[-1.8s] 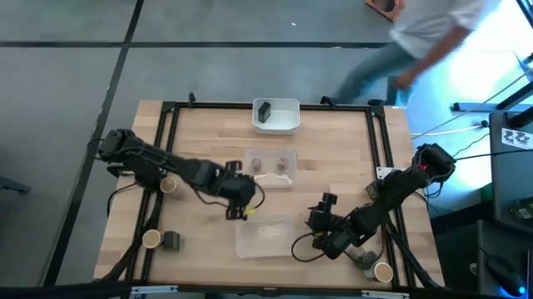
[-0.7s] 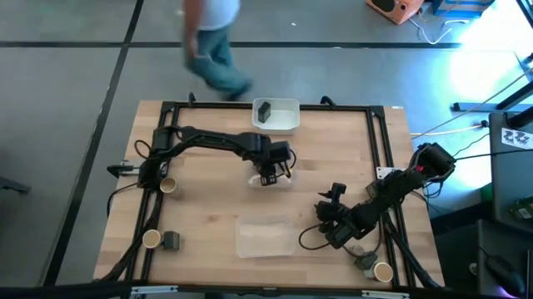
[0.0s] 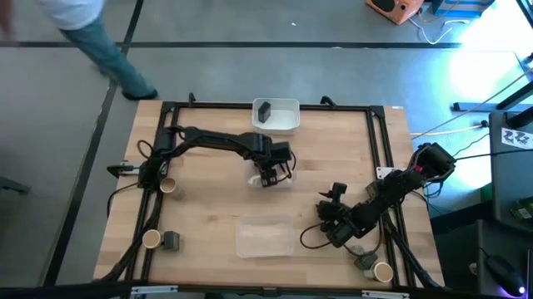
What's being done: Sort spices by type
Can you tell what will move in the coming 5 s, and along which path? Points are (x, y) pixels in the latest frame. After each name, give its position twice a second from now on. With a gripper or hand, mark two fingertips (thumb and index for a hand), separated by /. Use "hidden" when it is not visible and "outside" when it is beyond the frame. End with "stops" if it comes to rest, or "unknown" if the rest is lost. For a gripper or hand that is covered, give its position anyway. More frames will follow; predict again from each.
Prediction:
robot's left gripper: (268, 161)/(271, 172) (252, 161)/(255, 174) (211, 165)/(218, 177) (206, 168)/(212, 179) (225, 174)/(229, 186) (232, 175)/(235, 187) (232, 173)/(237, 190) (232, 171)/(237, 191) (212, 172)/(218, 192) (187, 175)/(192, 197) (178, 178)/(182, 200)

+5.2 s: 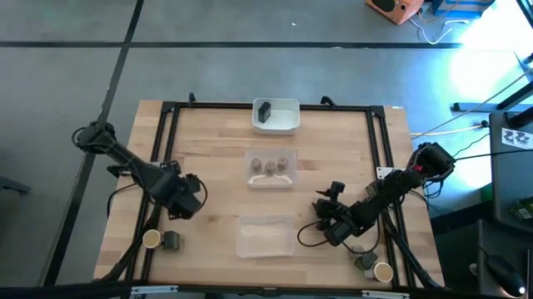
robot's left gripper: (177, 177)/(181, 200) (170, 174)/(174, 196) (171, 176)/(174, 197) (172, 179)/(175, 199) (167, 186)/(171, 200) (173, 185)/(179, 199) (200, 175)/(207, 189) (222, 179)/(227, 194) (239, 197)/(241, 214) (249, 214)/(249, 232) (251, 218)/(250, 235)

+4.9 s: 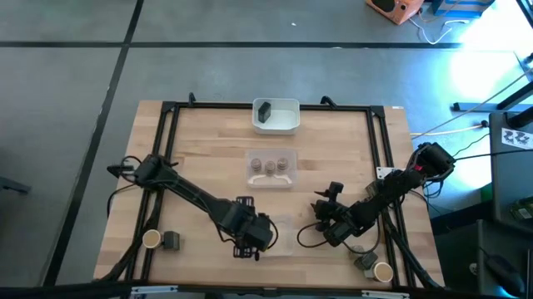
robot's left gripper: (251, 218)/(250, 235) (252, 218)/(251, 235) (253, 218)/(252, 235) (253, 218)/(253, 235) (254, 218)/(254, 238) (255, 216)/(255, 237) (246, 205)/(247, 227) (217, 205)/(223, 227) (192, 229)/(206, 245) (186, 256)/(204, 265) (177, 237)/(191, 253)

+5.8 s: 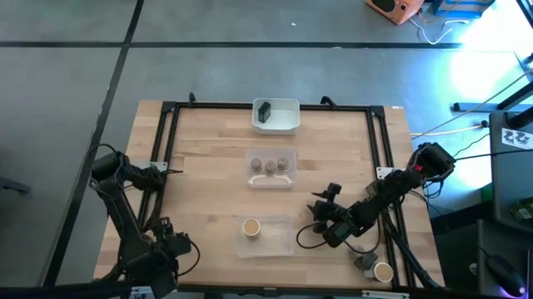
human hand: outside outside outside outside outside outside outside outside outside (230, 297)/(231, 286) (242, 285)/(244, 267)
robot's left gripper: (172, 234)/(175, 255) (170, 229)/(173, 250) (170, 228)/(173, 248) (172, 234)/(175, 253) (172, 236)/(175, 251) (180, 226)/(185, 240) (203, 199)/(208, 213) (228, 160)/(232, 174) (245, 123)/(249, 137) (265, 104)/(267, 118) (271, 104)/(270, 117)
robot's right gripper: (307, 205)/(311, 194) (306, 206)/(310, 194) (306, 206)/(310, 194) (306, 205)/(310, 194) (306, 205)/(310, 194) (306, 205)/(310, 194) (306, 205)/(310, 193) (306, 198)/(309, 188) (305, 185)/(308, 175) (306, 176)/(310, 166) (306, 176)/(310, 166)

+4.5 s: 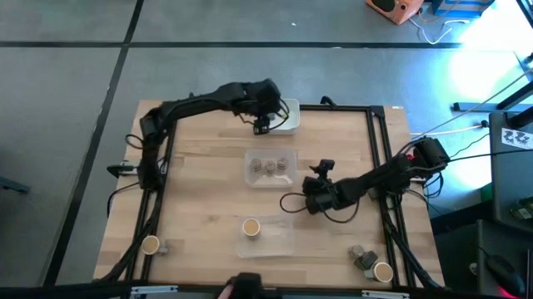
human hand: (230, 297)/(231, 286) (242, 285)/(244, 267) (243, 281)/(243, 264) (244, 282)/(243, 265) (243, 285)/(243, 267) outside outside outside outside outside outside
robot's left gripper: (265, 104)/(267, 118) (271, 104)/(270, 117) (269, 107)/(267, 119) (269, 107)/(267, 123) (270, 107)/(267, 122) (266, 108)/(264, 124) (262, 115)/(262, 133) (243, 150)/(245, 170) (220, 191)/(222, 213) (198, 220)/(199, 243) (180, 221)/(185, 243)
robot's right gripper: (306, 176)/(310, 166) (306, 176)/(310, 166) (306, 176)/(310, 166) (306, 177)/(310, 167) (307, 177)/(310, 167) (307, 177)/(310, 167) (307, 180)/(310, 170) (307, 182)/(310, 172) (300, 183)/(304, 173) (298, 184)/(302, 173) (294, 184)/(298, 173)

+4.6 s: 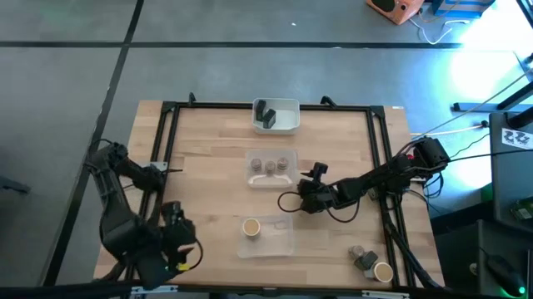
spice canister with cream lid: hidden hidden hidden hidden hidden hidden hidden hidden hidden (243, 219) (257, 220)
robot's left gripper: (193, 223)/(195, 246) (179, 219)/(184, 242) (171, 226)/(178, 249) (167, 229)/(173, 253) (154, 230)/(159, 255) (150, 233)/(155, 257) (153, 239)/(156, 258) (157, 238)/(161, 254) (187, 222)/(191, 238) (224, 209)/(225, 226) (253, 207)/(252, 225)

